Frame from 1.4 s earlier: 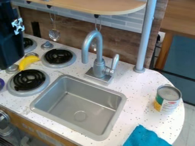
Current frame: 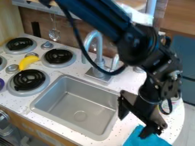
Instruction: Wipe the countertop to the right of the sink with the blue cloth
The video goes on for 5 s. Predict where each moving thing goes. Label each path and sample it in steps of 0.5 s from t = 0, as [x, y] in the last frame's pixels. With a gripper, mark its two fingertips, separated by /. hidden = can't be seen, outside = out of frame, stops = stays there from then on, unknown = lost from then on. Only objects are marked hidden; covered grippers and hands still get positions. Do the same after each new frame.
blue cloth: [146, 144] [146, 144] [146, 144] [145, 144] [139, 143] [135, 139] [134, 131] [136, 121] [138, 114] [132, 128] [128, 139]
black robot gripper: [121, 119]/[141, 137] [132, 132]/[153, 143] [136, 138]/[157, 145] [127, 134]/[146, 145] [109, 125]/[125, 138] [108, 120]/[122, 133] [107, 112]/[122, 125] [111, 104]/[125, 115] [113, 100]/[128, 110] [106, 112]/[120, 123] [101, 122]/[116, 134]

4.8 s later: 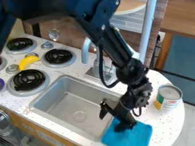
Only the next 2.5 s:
blue cloth: [128, 136] [128, 141] [132, 128] [133, 120] [132, 119] [132, 131]
black robot gripper: [101, 119]/[116, 131] [100, 124]/[115, 137] [105, 111]/[120, 121] [106, 104]/[122, 114] [104, 104]/[120, 114] [104, 117]/[119, 128]

